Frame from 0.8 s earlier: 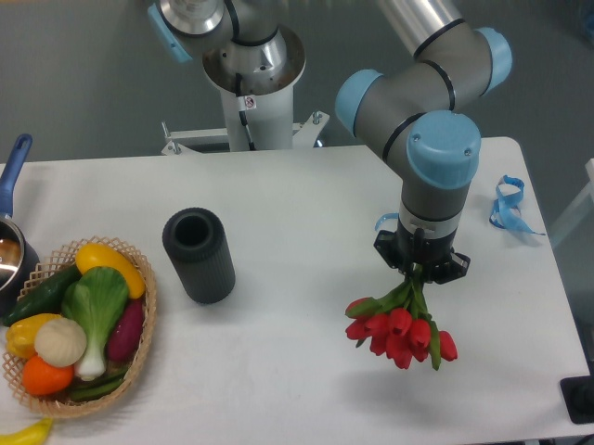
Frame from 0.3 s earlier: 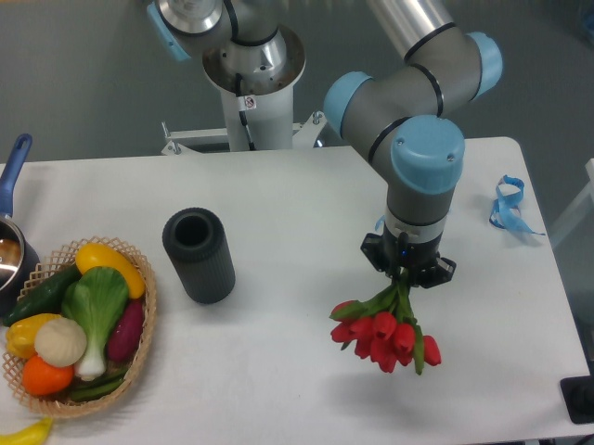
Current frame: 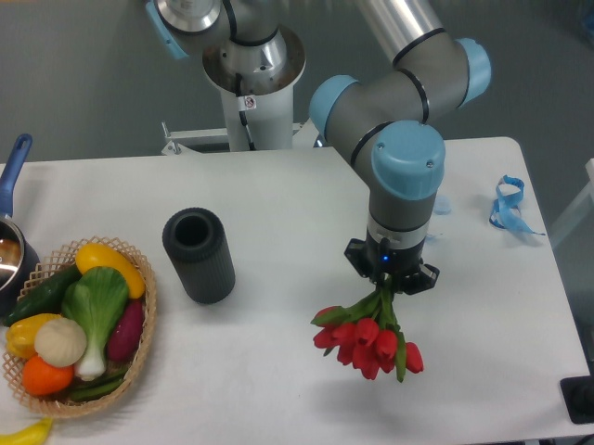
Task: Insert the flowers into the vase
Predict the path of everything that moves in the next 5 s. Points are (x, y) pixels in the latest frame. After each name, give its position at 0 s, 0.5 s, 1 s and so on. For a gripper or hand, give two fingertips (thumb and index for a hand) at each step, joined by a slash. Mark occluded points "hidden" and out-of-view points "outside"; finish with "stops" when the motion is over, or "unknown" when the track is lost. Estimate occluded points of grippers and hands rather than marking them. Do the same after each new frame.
red tulip bouquet: (368, 334) (345, 365) (302, 332) (258, 299) (234, 254) (202, 196) (161, 148) (145, 138) (141, 145) (142, 155) (147, 166)
gripper: (384, 292)/(384, 292) (355, 325)/(355, 325) (298, 352)/(298, 352) (260, 306)/(260, 306) (240, 267)/(238, 265) (204, 231)/(202, 229) (168, 184)/(166, 182) (156, 179)/(154, 177) (157, 187)/(153, 183) (158, 195)/(154, 190) (164, 207)/(160, 201)

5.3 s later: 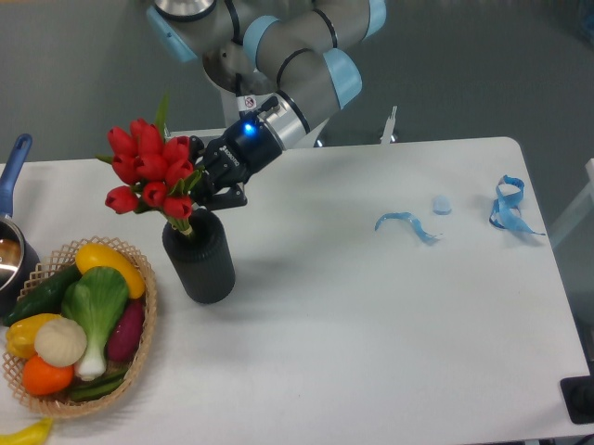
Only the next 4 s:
red tulip bouquet: (152, 173) (159, 182) (172, 189) (176, 197) (158, 203) (162, 197) (163, 195) (168, 190) (155, 286)
dark cylindrical vase: (199, 255) (199, 255) (199, 255) (199, 255) (199, 255) (199, 255) (200, 255) (202, 255) (200, 337)
human hand: outside outside outside outside outside outside (191, 355)/(159, 344) (226, 249)/(166, 227) (219, 344)/(154, 319)
gripper: (171, 213)/(167, 206) (177, 220)/(171, 212) (198, 228)/(182, 208) (204, 231)/(182, 205) (230, 234)/(195, 196) (298, 228)/(254, 196) (398, 252)/(346, 223) (418, 259)/(368, 236) (421, 251)/(375, 228)

